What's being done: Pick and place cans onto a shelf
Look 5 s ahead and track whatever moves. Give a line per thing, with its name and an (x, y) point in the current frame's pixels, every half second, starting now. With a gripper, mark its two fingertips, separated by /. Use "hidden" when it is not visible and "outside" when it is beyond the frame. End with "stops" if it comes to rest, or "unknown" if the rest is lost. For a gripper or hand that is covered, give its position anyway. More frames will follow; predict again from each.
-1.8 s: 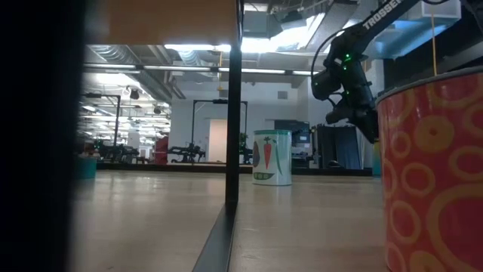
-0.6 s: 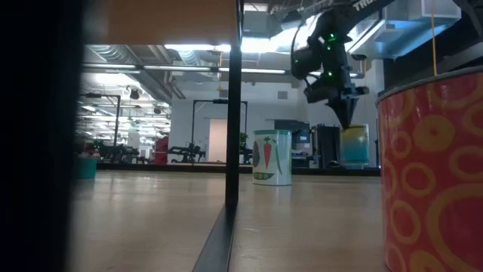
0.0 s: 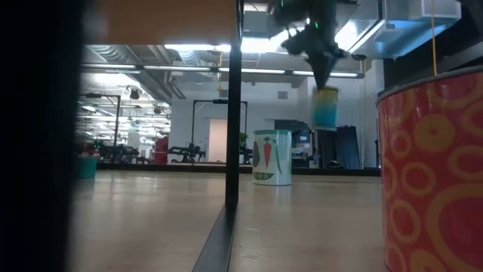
blue and yellow can: (325, 109) (278, 74) (261, 98) (273, 134) (275, 145) (272, 147) (268, 149) (266, 150) stops
robot's right gripper: (320, 89)/(320, 89) (283, 51)/(283, 51) (264, 75)/(264, 75) (273, 113)/(273, 113) (276, 123)/(276, 123) (272, 123)/(272, 123) (268, 123)/(269, 123) (264, 122)/(266, 123) (247, 88)/(248, 90) (257, 21)/(257, 25) outside

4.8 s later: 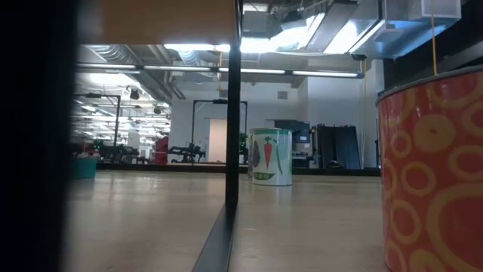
blue and yellow can: (266, 153) (266, 153) (266, 153) (266, 153) (266, 153) (266, 153) (266, 153) (265, 154) (258, 155) (246, 128) (234, 94)
robot's left gripper: outside outside (247, 48)/(248, 45) (261, 98)/(261, 99) (259, 121)/(258, 123) (258, 126)/(258, 128) (262, 129)/(261, 131) (263, 135)/(262, 136) (261, 134)/(261, 134) (265, 99)/(265, 99) (256, 51)/(256, 51)
robot's right gripper: outside/(290, 2) outside outside outside stops

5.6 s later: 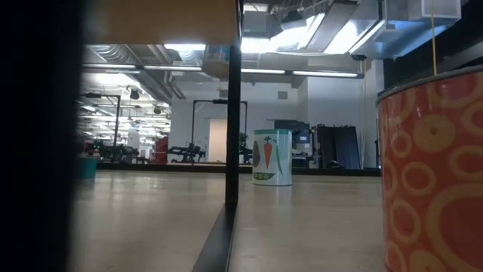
robot's left gripper: (230, 19)/(230, 19) outside outside outside outside outside outside outside outside outside outside

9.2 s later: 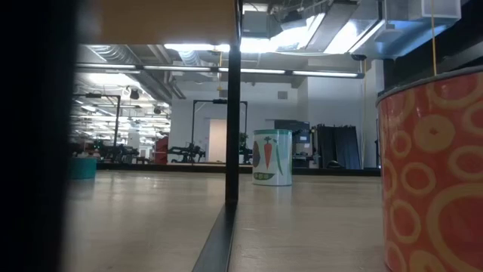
white can with vegetable pictures: (272, 157) (272, 157) (272, 157) (272, 157) (272, 157) (272, 157) (272, 157) (272, 157) (268, 157) (262, 157) (251, 89)
robot's right gripper: outside outside outside outside (335, 11)/(336, 16) (296, 69)/(301, 73) (285, 109)/(289, 112) (283, 124)/(288, 127) (279, 141)/(283, 142) (271, 141)/(271, 141) (263, 83)/(263, 83)

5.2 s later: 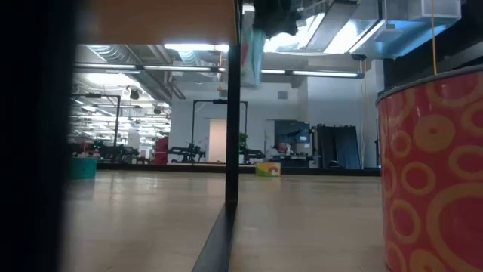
robot's right gripper: (254, 47)/(254, 47) outside outside outside outside outside outside outside outside outside outside

